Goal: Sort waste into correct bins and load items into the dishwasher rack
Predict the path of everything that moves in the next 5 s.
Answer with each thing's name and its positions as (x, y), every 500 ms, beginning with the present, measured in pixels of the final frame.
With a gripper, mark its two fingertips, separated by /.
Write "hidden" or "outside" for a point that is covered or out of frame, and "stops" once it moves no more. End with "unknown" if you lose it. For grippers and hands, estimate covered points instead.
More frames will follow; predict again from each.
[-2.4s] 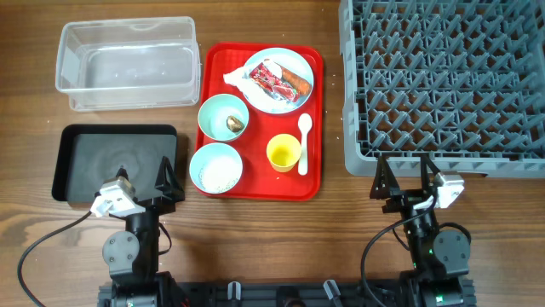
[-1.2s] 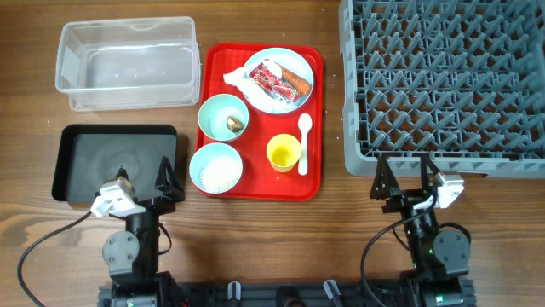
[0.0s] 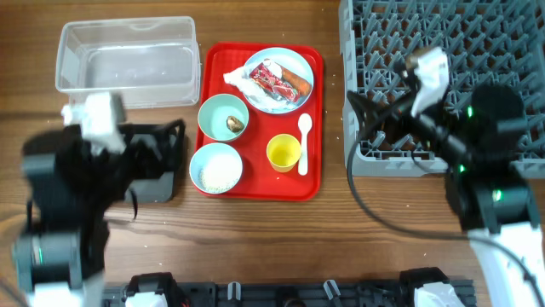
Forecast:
light blue bowl: (216, 168) (216, 168) (216, 168) (216, 168) (217, 166) (207, 157) (153, 145) (146, 144) (139, 137) (137, 131) (137, 131)
white rice: (218, 173) (218, 173) (218, 173) (218, 173) (218, 172) (207, 163) (151, 151) (141, 162) (137, 168) stops
robot's left gripper: (136, 128)/(184, 125) (220, 158)/(260, 161) (222, 151)/(259, 153) (223, 166)/(256, 170) (239, 173)/(239, 174) (244, 151)/(244, 151) (163, 127)/(163, 127) (138, 129)/(138, 129) (132, 125)/(132, 125) (125, 120)/(125, 120) (125, 120)/(125, 120)
robot's right gripper: (349, 92)/(393, 65) (339, 85)/(378, 65) (339, 92)/(377, 73) (339, 93)/(377, 74) (338, 95)/(376, 77) (338, 96)/(376, 78) (338, 97)/(375, 79) (338, 101)/(375, 84) stops

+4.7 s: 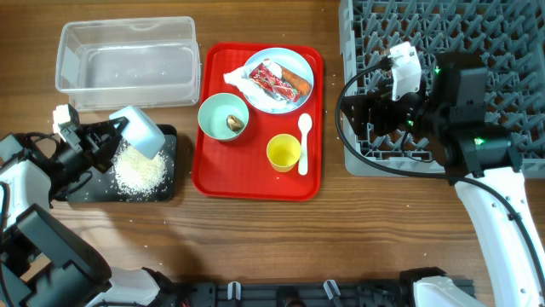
light blue bowl: (138, 131) (137, 131) (227, 145) (232, 169) stops
mint green bowl: (223, 118) (223, 118) (223, 118) (223, 118) (223, 118) hidden hidden (120, 135) (85, 132) (126, 118) (186, 102)
brown food scrap: (234, 124) (234, 124) (234, 124) (234, 124) hidden hidden hidden (115, 142) hidden hidden hidden
robot's left gripper: (125, 120)/(125, 120) (125, 120)/(125, 120) (237, 140)/(237, 140) (240, 173)/(260, 181) (229, 103)/(270, 116) (245, 111)/(260, 116) (240, 114)/(240, 114) (135, 112)/(135, 112) (83, 122)/(83, 122) (72, 133)/(72, 133) (81, 127)/(81, 127)

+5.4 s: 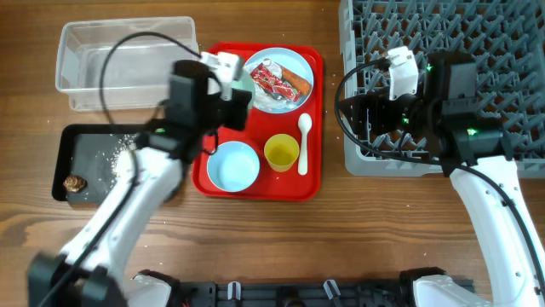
mint green bowl: (233, 89) (229, 101) (225, 114) (222, 121) (222, 121) hidden (222, 121) stops
yellow cup: (282, 153) (282, 153) (282, 153) (282, 153) hidden (269, 119) (267, 89) (272, 87) (290, 83) (335, 105) (381, 128)
robot's left gripper: (247, 93)/(247, 93) (234, 124)/(255, 132) (260, 117)/(287, 131) (276, 154)/(286, 160) (284, 169)/(284, 169) (274, 120)/(274, 121) (275, 98)/(275, 98) (283, 97)/(283, 97) (284, 97)/(284, 103) (257, 84)/(258, 88) (211, 116)/(227, 112)
robot's right gripper: (341, 104)/(379, 92) (341, 104)/(379, 93) (341, 104)/(379, 93) (341, 102)/(379, 91) (341, 101)/(379, 90) (337, 102)/(374, 90) (311, 112)/(309, 85) (283, 99)/(286, 79) (305, 91)/(307, 73) (381, 78)/(391, 79) (425, 127)/(452, 138)

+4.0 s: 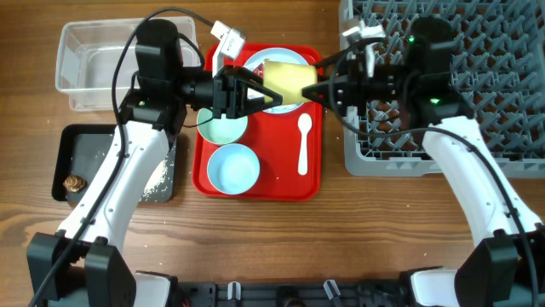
yellow cup: (290, 83) (335, 105) (381, 128) (409, 141) (396, 141) (396, 141) hidden hidden (396, 141) stops
white plastic spoon: (304, 143) (304, 143) (304, 143) (304, 143) (304, 143) (304, 143) (304, 143) (298, 139) (313, 135) (381, 107) hidden
robot's left gripper: (284, 97)/(284, 103) (257, 84)/(258, 88) (211, 116)/(227, 112) (207, 118)/(223, 115) (206, 118)/(223, 115) (203, 118)/(226, 114) (185, 119)/(217, 106) stops
robot's right gripper: (305, 91)/(307, 73) (381, 78)/(391, 79) (425, 127)/(452, 138) (406, 118)/(432, 126) (398, 116)/(432, 126) (326, 90)/(358, 89) (293, 129)/(314, 128) (301, 120)/(302, 120) (314, 111)/(315, 111) (379, 75)/(380, 75) (348, 88)/(378, 81)

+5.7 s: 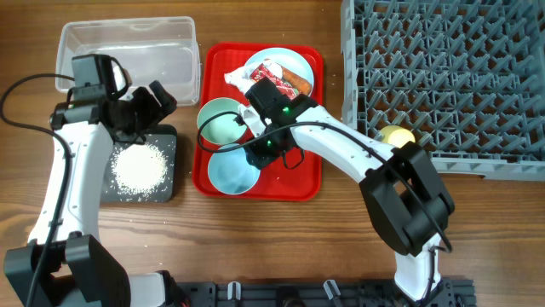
light blue bowl: (233, 168) (312, 80) (363, 30) (370, 46) (376, 58) (373, 58) (373, 58) (373, 58) hidden hidden (373, 58)
mint green bowl: (222, 121) (222, 121) (222, 121) (222, 121) (222, 121) (222, 121) (223, 124) (282, 102) (386, 77) (429, 61) (450, 31)
robot's right gripper: (251, 161)/(263, 153) (286, 107)/(287, 107) (421, 10)/(421, 10) (413, 25)/(413, 25) (359, 51)/(385, 25) (241, 88)/(272, 68) (243, 130)/(249, 131) (270, 109)/(270, 109) (440, 82)/(440, 82) (411, 79)/(411, 79) (465, 23)/(466, 22)

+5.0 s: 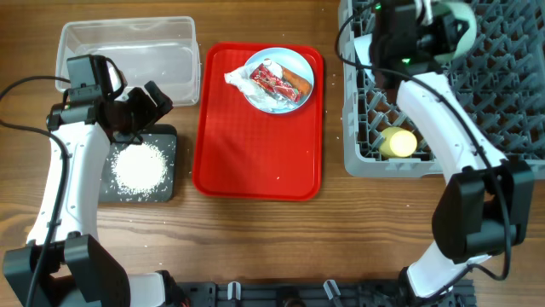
mint green bowl: (450, 31) (448, 36) (428, 45) (421, 51) (416, 58) (413, 61) stops
robot's left gripper: (137, 128)/(168, 102) (137, 127)/(168, 101) (137, 127)/(168, 102) (137, 127)/(168, 101) (137, 127)/(168, 102) (137, 127)/(168, 102) (139, 126)/(170, 100) (238, 63)/(271, 46) (251, 87)/(277, 74) (269, 87)/(269, 87) (233, 39)/(233, 39)
robot's right gripper: (465, 23)/(466, 22) (464, 25)/(464, 25) (424, 62)/(449, 31) (413, 44)/(442, 16) (390, 36)/(421, 11) (254, 74)/(292, 52) (338, 60)/(388, 53) (354, 76)/(405, 73) (354, 81)/(405, 79) stops

